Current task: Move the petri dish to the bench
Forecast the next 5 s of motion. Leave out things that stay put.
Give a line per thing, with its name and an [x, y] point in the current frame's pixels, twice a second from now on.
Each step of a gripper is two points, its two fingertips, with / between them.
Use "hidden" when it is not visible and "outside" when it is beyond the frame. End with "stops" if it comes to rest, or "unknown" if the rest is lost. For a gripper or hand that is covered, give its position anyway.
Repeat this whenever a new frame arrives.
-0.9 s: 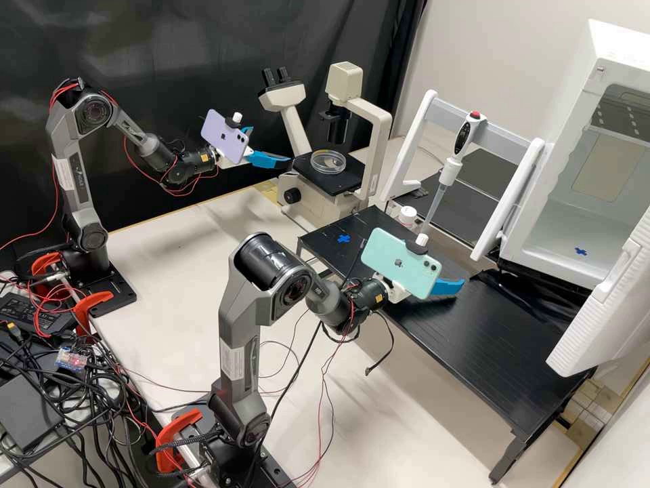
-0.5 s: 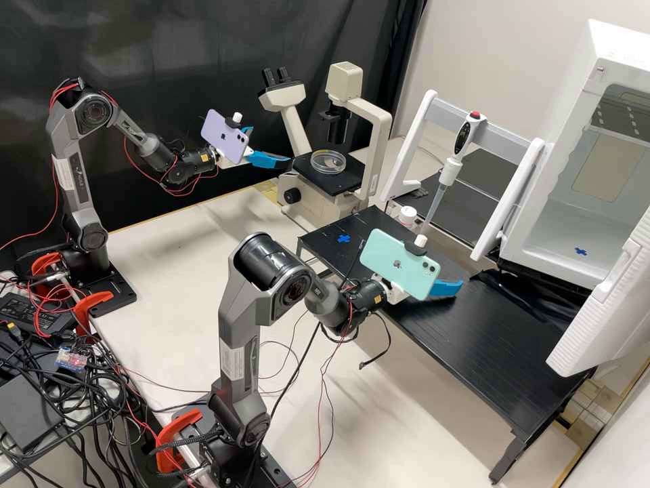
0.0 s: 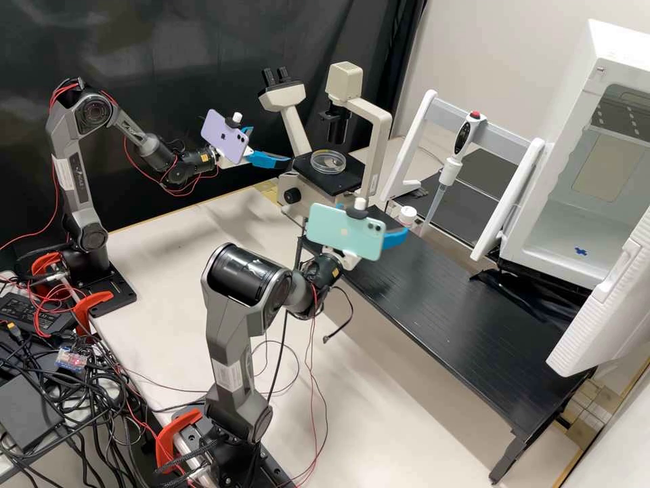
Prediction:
robot's right gripper: [410, 234]/[346, 208] [362, 175]/[296, 167] [359, 156]/[297, 152] [367, 155]/[308, 148] [361, 168]/[305, 156] [347, 171]/[321, 165] [349, 175]/[323, 169] [352, 177]/[326, 171] [345, 182]/[318, 176] [344, 190]/[315, 185] [351, 222]/[321, 214]

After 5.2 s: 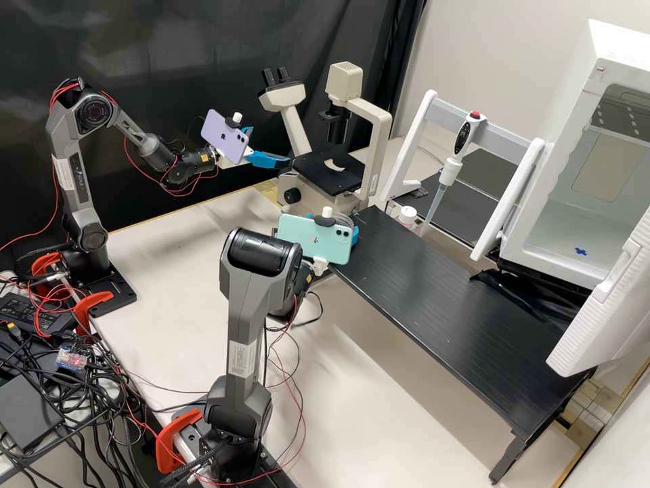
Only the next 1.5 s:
robot's right gripper: [352, 228]/[322, 220] [374, 246]/[311, 224] [379, 245]/[317, 224] [373, 223]/[304, 202]

